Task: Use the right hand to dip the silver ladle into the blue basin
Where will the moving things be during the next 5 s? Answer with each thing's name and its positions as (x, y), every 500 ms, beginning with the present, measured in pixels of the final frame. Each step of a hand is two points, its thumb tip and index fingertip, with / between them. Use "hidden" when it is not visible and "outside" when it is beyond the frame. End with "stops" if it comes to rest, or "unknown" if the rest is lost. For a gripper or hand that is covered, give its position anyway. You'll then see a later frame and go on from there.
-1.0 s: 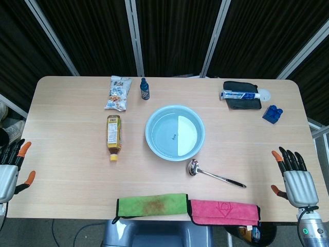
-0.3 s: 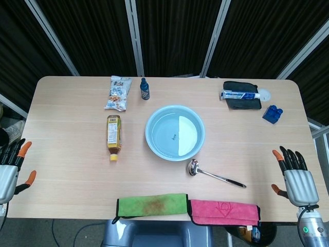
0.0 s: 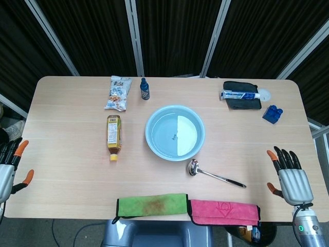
silver ladle: (215, 175) (215, 175) (215, 175) (215, 175) (215, 175) (215, 175) (215, 175) (215, 179) (215, 181) (220, 180) (225, 179)
left robot hand: (32, 170)/(27, 141) (31, 169)/(26, 140) (30, 168)/(24, 138) (33, 167)/(28, 137) (32, 167)/(27, 137) (30, 165)/(24, 135) (29, 164)/(22, 134) (28, 164)/(21, 134) (29, 164)/(22, 134) (33, 166)/(28, 136) (36, 167)/(32, 138)
right robot hand: (268, 184)/(268, 151) (257, 182)/(254, 154) (243, 183)/(239, 164) (233, 186)/(230, 169) (229, 185)/(226, 171) (224, 185)/(221, 172) (222, 182)/(220, 174) (221, 180)/(219, 175) (222, 181)/(221, 176) (228, 180)/(226, 175) (232, 180)/(232, 175)

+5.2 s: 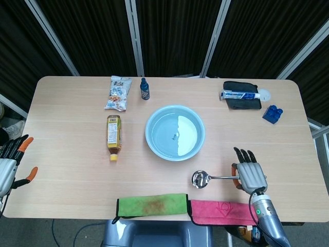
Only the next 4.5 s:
silver ladle: (227, 178) (229, 171) (221, 160) (202, 151) (190, 139) (188, 131) (189, 132) (187, 139) (188, 140) (192, 134)
left robot hand: (36, 167)/(32, 138) (36, 167)/(32, 138) (35, 166)/(30, 136) (30, 163)/(24, 134) (24, 160)/(15, 131) (21, 159)/(12, 130) (22, 158)/(13, 130) (23, 158)/(13, 129) (23, 159)/(14, 130) (25, 161)/(16, 131)
right robot hand: (234, 180)/(234, 175) (236, 173)/(235, 168) (228, 162)/(227, 158) (209, 152)/(208, 148) (198, 140)/(196, 135) (195, 132)/(193, 127) (197, 131)/(195, 127) (195, 139)/(194, 136) (195, 140)/(193, 136) (198, 135)/(197, 131)

